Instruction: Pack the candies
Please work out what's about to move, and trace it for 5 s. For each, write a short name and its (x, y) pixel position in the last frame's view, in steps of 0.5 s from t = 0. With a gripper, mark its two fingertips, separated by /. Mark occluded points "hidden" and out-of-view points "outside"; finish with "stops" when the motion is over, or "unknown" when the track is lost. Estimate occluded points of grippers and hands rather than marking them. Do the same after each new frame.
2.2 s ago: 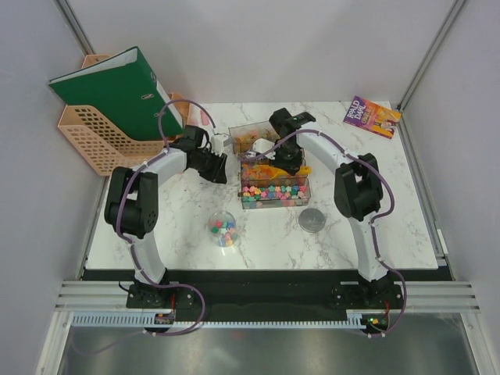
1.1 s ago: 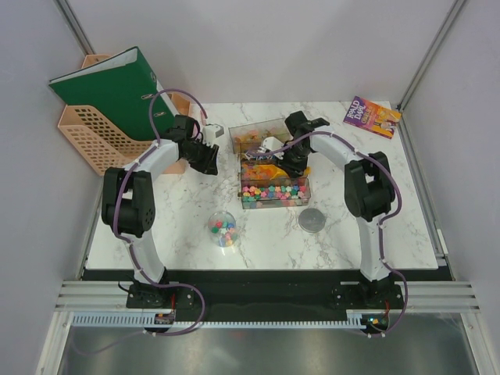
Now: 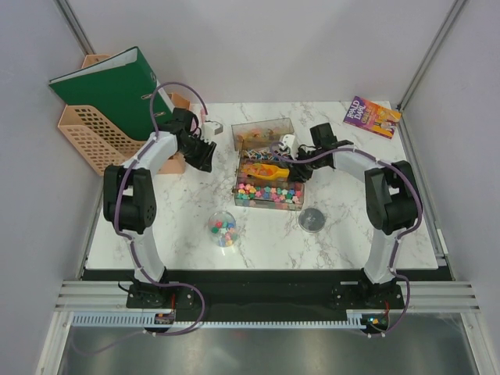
yellow plastic scoop: (270, 172) (270, 168) (268, 160) (262, 174) (253, 209) (243, 213) (241, 213) (241, 211) (243, 205) (250, 180) (246, 161)
robot's left gripper: (206, 167)/(210, 170) (204, 159)/(209, 162) (204, 157)/(209, 160) (189, 138)/(208, 150) (184, 138)/(206, 145) (181, 138)/(204, 144) (181, 135)/(204, 140) (181, 134)/(204, 139) (184, 132)/(207, 138) (200, 140)/(219, 144) (226, 152)/(234, 150)
robot's right gripper: (288, 179)/(290, 174) (287, 177)/(289, 172) (288, 170)/(290, 164) (286, 178)/(287, 171) (279, 207)/(278, 200) (272, 203)/(269, 196) (272, 198)/(269, 192) (271, 195)/(267, 188) (274, 188)/(269, 181) (282, 173)/(281, 165) (275, 167)/(276, 160)

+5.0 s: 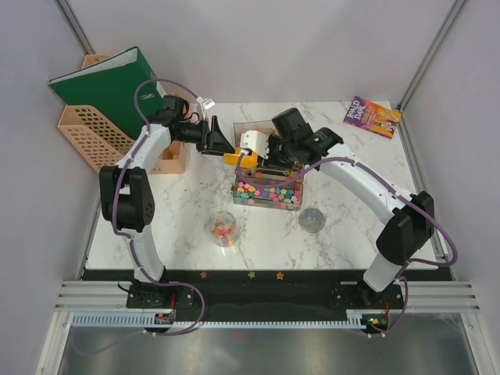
yellow plastic scoop: (246, 159) (245, 153) (252, 158) (253, 160) (253, 160) (259, 156) (287, 139) (302, 140) (304, 145) stops
clear bin of colorful star candies: (267, 194) (267, 194) (267, 194) (267, 194) (267, 194) (267, 194) (267, 194) (267, 194) (268, 194) (278, 194) (283, 195)
clear bin of orange gummy candies: (270, 173) (270, 173) (270, 173) (270, 173) (270, 173) (270, 173) (270, 173) (270, 173) (270, 173) (278, 173) (281, 173)
robot's left gripper: (227, 154)/(234, 151) (233, 154)/(233, 154) (234, 159)/(234, 159) (234, 161)/(234, 161) (234, 161)/(234, 161) (233, 161)/(235, 159) (216, 149)/(224, 150) (228, 156)/(236, 159) (229, 163)/(236, 165) (233, 172)/(241, 175) (237, 173)/(244, 177)
robot's right gripper: (273, 163)/(274, 156) (273, 160)/(274, 153) (277, 163)/(280, 151) (276, 165)/(278, 153) (277, 166)/(279, 155) (279, 163)/(280, 157) (307, 132)/(308, 126) (320, 137)/(320, 131) (323, 143)/(323, 137) (325, 141)/(325, 136) (325, 138)/(324, 132)

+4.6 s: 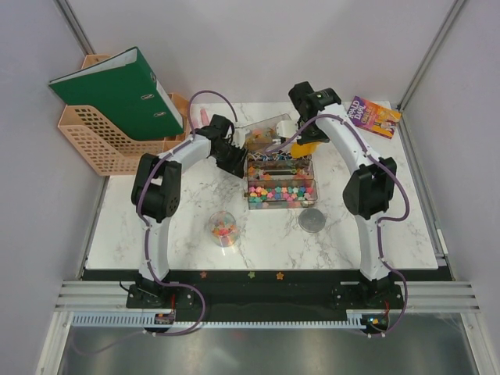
yellow plastic scoop: (306, 147) (302, 149) (296, 150) (290, 152) (286, 152) (286, 152) (286, 153) (284, 153) (282, 154) stops
robot's left gripper: (236, 173)/(243, 177) (237, 174)/(245, 177) (237, 176)/(245, 180) (237, 177)/(245, 181) (231, 176)/(239, 179) (213, 173)/(222, 175) (201, 168)/(210, 170) (200, 169)/(209, 172) (199, 173)/(208, 176) (198, 173)/(207, 176) (198, 168)/(206, 171)
robot's right gripper: (327, 140)/(326, 134) (322, 138)/(321, 132) (317, 142)/(315, 137) (307, 146)/(305, 141) (301, 154)/(299, 149) (300, 153)/(299, 149) (298, 155)/(298, 150) (298, 155)/(297, 150) (297, 156)/(297, 151) stops

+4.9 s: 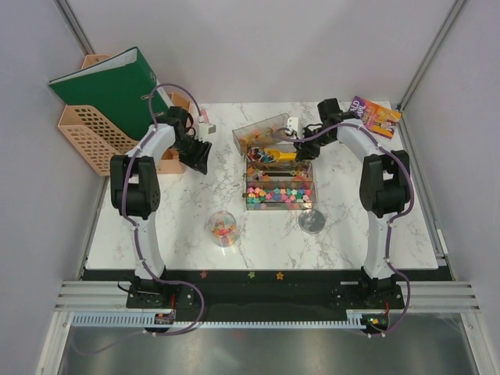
yellow plastic scoop: (279, 155) (280, 156) (280, 157) (280, 157) (279, 157) (277, 156) (271, 165) (262, 183) (252, 201) (248, 207) (245, 205)
round gray jar lid: (312, 221) (312, 223) (312, 224) (312, 224) (312, 225) (312, 230) stops
robot's left gripper: (198, 169)/(206, 173) (198, 165)/(206, 169) (198, 166)/(206, 170) (199, 168)/(207, 172) (197, 168)/(205, 172) (193, 166)/(203, 172) (189, 156)/(204, 165) (194, 138)/(215, 148) (193, 143)/(214, 151) stops
robot's right gripper: (296, 159)/(296, 154) (299, 160)/(300, 155) (299, 163)/(299, 157) (295, 161)/(295, 159) (299, 162)/(299, 157) (299, 166)/(299, 161) (299, 160)/(299, 154) (286, 197)/(284, 191) (277, 198)/(274, 193) (270, 200)/(267, 194) (267, 193)/(264, 188)

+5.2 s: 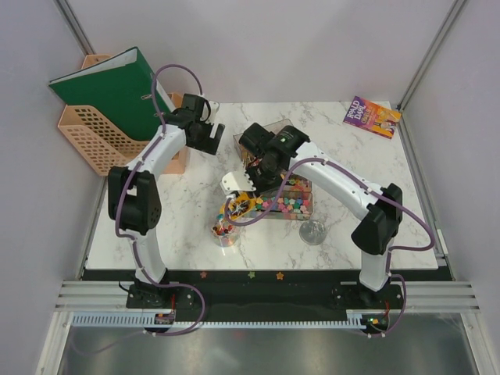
yellow plastic scoop: (243, 205) (240, 205) (240, 205) (240, 205) (258, 187) (292, 157) (317, 142) (323, 141) (323, 144) (320, 147) (309, 147)
robot's left gripper: (192, 144)/(214, 151) (191, 139)/(213, 146) (191, 131)/(214, 138) (200, 124)/(222, 131) (221, 122)/(238, 130) (249, 124)/(259, 133) (265, 135)/(265, 135) (276, 142)/(277, 142) (280, 148)/(281, 150) (266, 123)/(279, 137) (256, 137)/(258, 137)
robot's right gripper: (266, 192)/(263, 187) (266, 189)/(262, 184) (266, 188)/(262, 182) (268, 185)/(265, 180) (290, 174)/(288, 167) (321, 160)/(322, 154) (339, 151)/(342, 145) (344, 153)/(347, 148) (343, 155)/(346, 150) (338, 156)/(340, 151) (331, 157)/(333, 151)

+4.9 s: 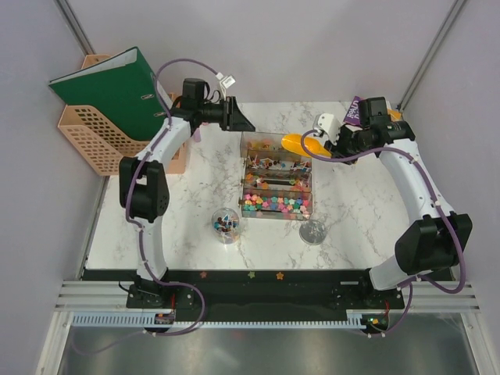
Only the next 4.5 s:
yellow plastic scoop: (311, 147) (294, 149) (288, 152) (286, 152) (287, 153) (287, 153) (287, 153) (300, 138) (305, 131) (304, 133)
robot's left gripper: (254, 129)/(256, 130) (268, 147)/(268, 145) (268, 147)/(268, 146) (268, 147)/(268, 147) (269, 148)/(269, 148) (269, 148)/(269, 148) (269, 148)/(269, 148) (263, 143)/(262, 140) (234, 135)/(242, 137) (226, 146)/(234, 149)
robot's right gripper: (332, 158)/(334, 152) (321, 158)/(322, 151) (315, 159)/(316, 153) (313, 160)/(314, 154) (310, 164)/(312, 150) (311, 160)/(313, 148) (311, 159)/(312, 152) (315, 152)/(316, 145) (322, 134)/(323, 127) (318, 131)/(318, 124)

